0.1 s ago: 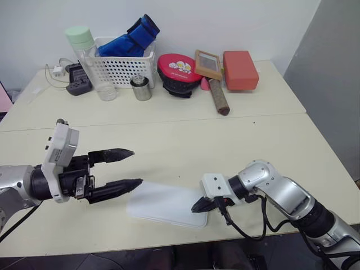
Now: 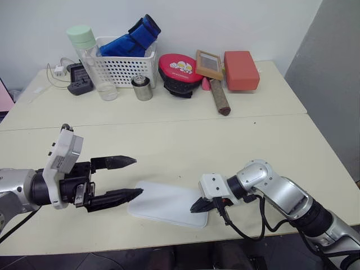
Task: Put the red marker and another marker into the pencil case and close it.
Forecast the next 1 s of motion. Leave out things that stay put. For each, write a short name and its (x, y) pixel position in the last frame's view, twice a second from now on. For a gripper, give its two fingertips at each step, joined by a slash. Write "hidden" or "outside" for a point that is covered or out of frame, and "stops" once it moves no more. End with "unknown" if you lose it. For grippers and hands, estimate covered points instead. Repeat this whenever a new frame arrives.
left gripper: (137, 161)/(143, 190) (123, 137)/(137, 159) (97, 111)/(120, 121)
right gripper: (191, 211)/(190, 210) (203, 172)/(203, 170) (221, 134)/(222, 132)

